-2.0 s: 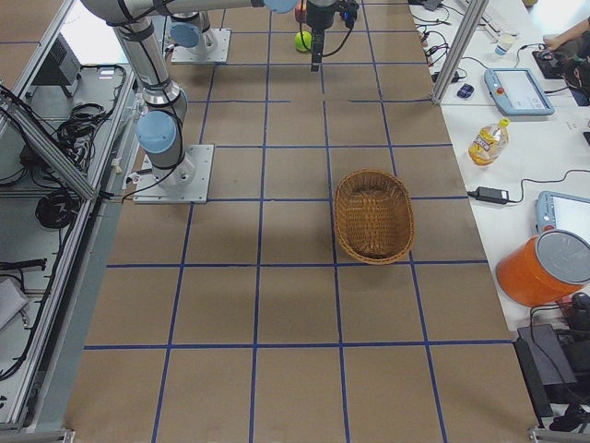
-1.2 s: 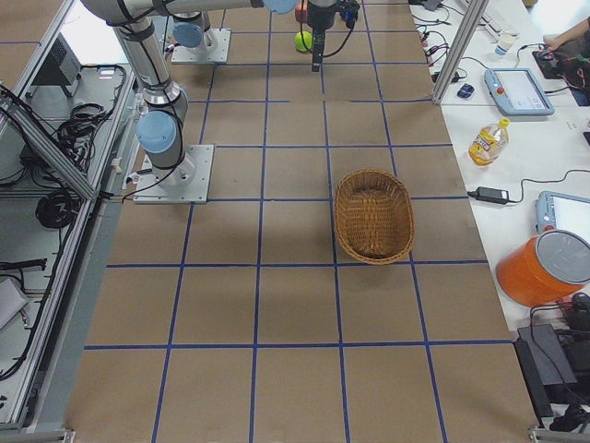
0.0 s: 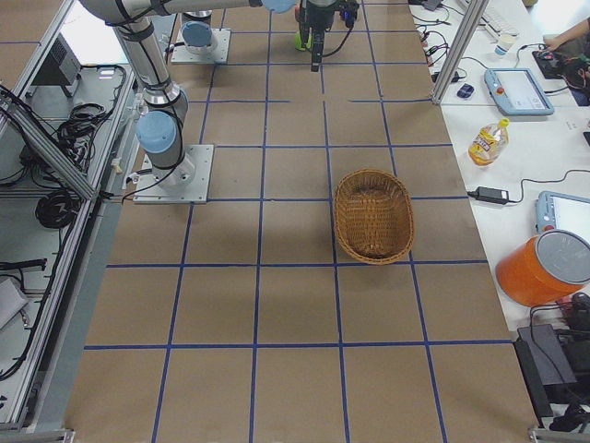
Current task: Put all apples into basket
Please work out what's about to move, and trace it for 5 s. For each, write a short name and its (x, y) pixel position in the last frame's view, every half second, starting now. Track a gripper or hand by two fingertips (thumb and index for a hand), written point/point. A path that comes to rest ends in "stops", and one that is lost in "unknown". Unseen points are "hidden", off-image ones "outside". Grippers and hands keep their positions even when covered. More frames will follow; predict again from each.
green apple: (303, 41) (313, 42) (319, 59) (324, 84) (326, 92) stops
robot's left gripper: (303, 35)/(304, 47) (312, 39)/(315, 49) (322, 63)/(328, 74) (324, 85)/(331, 97) (328, 73)/(335, 86) (330, 32)/(332, 46) (324, 5)/(321, 18) outside/(311, 7) (308, 2)/(304, 12) (306, 9)/(302, 19) (306, 12)/(302, 21)
robot's right gripper: (316, 52)/(315, 70) (318, 50)/(317, 68) (318, 51)/(317, 69) (317, 51)/(317, 70) (317, 52)/(317, 71) (323, 61)/(322, 80) (334, 65)/(332, 81) (334, 64)/(332, 81) (333, 74)/(330, 90) (330, 80)/(328, 96) (328, 83)/(326, 99)

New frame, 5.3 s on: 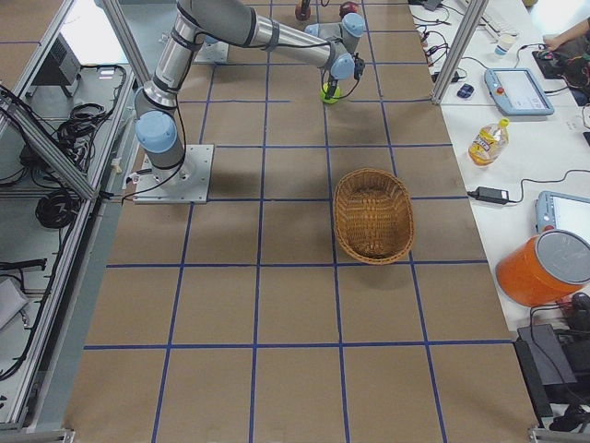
green apple: (330, 92) (345, 121) (360, 150) (368, 183) (371, 220) (371, 237) stops
red-yellow apple: (302, 13) (311, 38) (320, 63) (324, 79) (322, 88) stops
robot's left gripper: (308, 11)/(306, 19) (316, 22)/(318, 32) (325, 56)/(330, 65) (322, 82)/(327, 92) (323, 81)/(330, 92) (334, 54)/(341, 65) (336, 16)/(338, 27) outside/(339, 5) outside/(349, 5) (349, 2)/(347, 13) (348, 6)/(346, 15)
robot's right gripper: (331, 84)/(329, 98) (342, 80)/(339, 95) (362, 122)/(357, 138) (372, 183)/(370, 201) (373, 218)/(373, 238) (370, 225)/(369, 248) (372, 177)/(372, 199) (364, 104)/(362, 124) (346, 82)/(340, 99) (336, 79)/(329, 94) (328, 83)/(322, 97)

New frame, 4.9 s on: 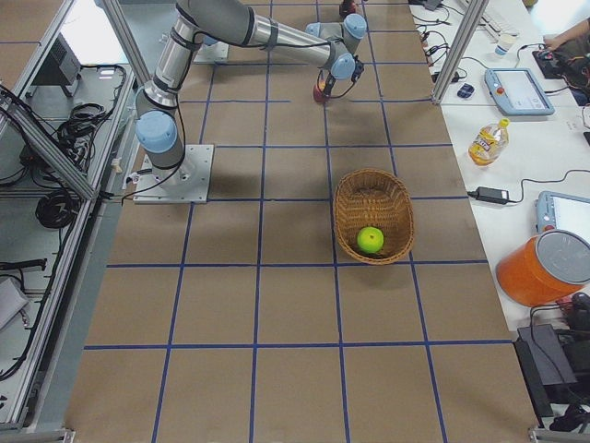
red-yellow apple: (322, 91) (322, 89) (334, 104) (353, 129) (371, 154) (372, 187) (371, 205) (370, 211) (369, 217) stops
dark red apple: (348, 10) (345, 13) (339, 30) (332, 54) (324, 79) (323, 92) hidden hidden hidden hidden hidden
robot's left gripper: (348, 6)/(346, 15) (347, 9)/(345, 17) (334, 25)/(336, 33) (326, 61)/(332, 70) (320, 87)/(326, 96) (317, 83)/(324, 94) (316, 53)/(321, 65) (313, 7)/(313, 19) outside stops
robot's right gripper: (329, 82)/(323, 97) (324, 86)/(319, 100) (333, 85)/(327, 96) (362, 101)/(354, 114) (375, 155)/(371, 171) (376, 189)/(376, 207) (370, 201)/(369, 219) (367, 205)/(366, 226) (367, 173)/(366, 195) (357, 113)/(359, 132) (334, 88)/(336, 107)

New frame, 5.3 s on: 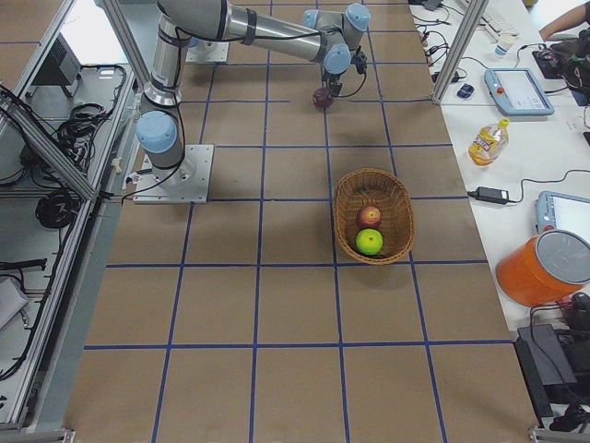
dark red apple: (323, 97) (323, 97) (323, 97) (323, 97) (323, 97) (337, 121) (353, 147) (368, 174) (366, 180) (362, 185) (359, 188)
person's hand: (547, 40)/(541, 39) (546, 39)/(541, 38) (546, 39)/(541, 38) (546, 39)/(541, 38) (547, 39)/(541, 39) (545, 36)/(539, 35) (544, 33)/(537, 31) (542, 30)/(535, 27) stops
robot's right gripper: (325, 82)/(328, 99) (327, 81)/(333, 98) (325, 86)/(330, 102) (322, 89)/(328, 105) (323, 91)/(328, 106) (332, 88)/(336, 102) (368, 127)/(367, 144) (375, 169)/(373, 186) (372, 178)/(372, 195) (366, 176)/(367, 196) (354, 148)/(355, 169)

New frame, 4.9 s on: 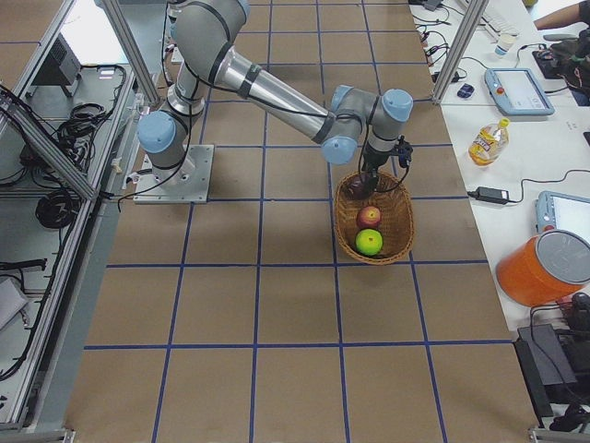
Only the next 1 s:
robot's right gripper: (358, 156)/(359, 176) (336, 114)/(334, 135) (320, 77)/(318, 96)

